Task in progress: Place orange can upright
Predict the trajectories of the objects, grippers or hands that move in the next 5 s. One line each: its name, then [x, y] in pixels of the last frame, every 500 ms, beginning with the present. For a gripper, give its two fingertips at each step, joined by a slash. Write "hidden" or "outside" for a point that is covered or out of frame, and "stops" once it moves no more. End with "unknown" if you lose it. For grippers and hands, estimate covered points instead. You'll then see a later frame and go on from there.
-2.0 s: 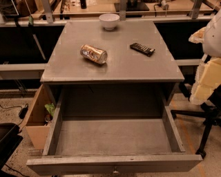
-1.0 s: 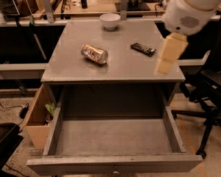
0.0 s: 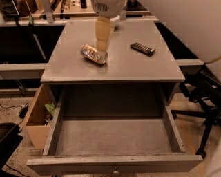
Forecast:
robot gripper: [102, 55]/[113, 20] [99, 54]/[111, 19] [93, 52]/[108, 18] [83, 47]/[104, 19] [79, 46]/[103, 21] [80, 50]/[104, 25] [79, 54]/[103, 28] [79, 58]/[101, 32] [79, 62]/[98, 36] [82, 62]/[98, 41] [86, 62]/[97, 45]

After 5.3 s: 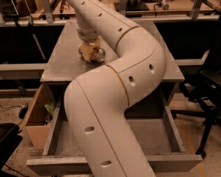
orange can: [92, 54] [91, 53] [90, 50] [91, 47] [94, 48] [94, 45] [93, 42] [91, 41] [84, 43] [80, 47] [77, 50]
robot gripper: [88, 62]/[97, 48] [88, 61]/[96, 48] [86, 59]/[95, 45] [86, 55]/[95, 42] [88, 57]/[96, 43] [87, 53]/[94, 39] [87, 50]/[92, 37] [85, 49]/[89, 36] [78, 51]/[83, 37] [75, 54]/[79, 41] [71, 57]/[76, 44]

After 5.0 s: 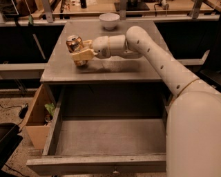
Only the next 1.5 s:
robot gripper: [71, 57]/[76, 44] [70, 57]/[75, 45] [69, 57]/[74, 44] [68, 61]/[74, 42]

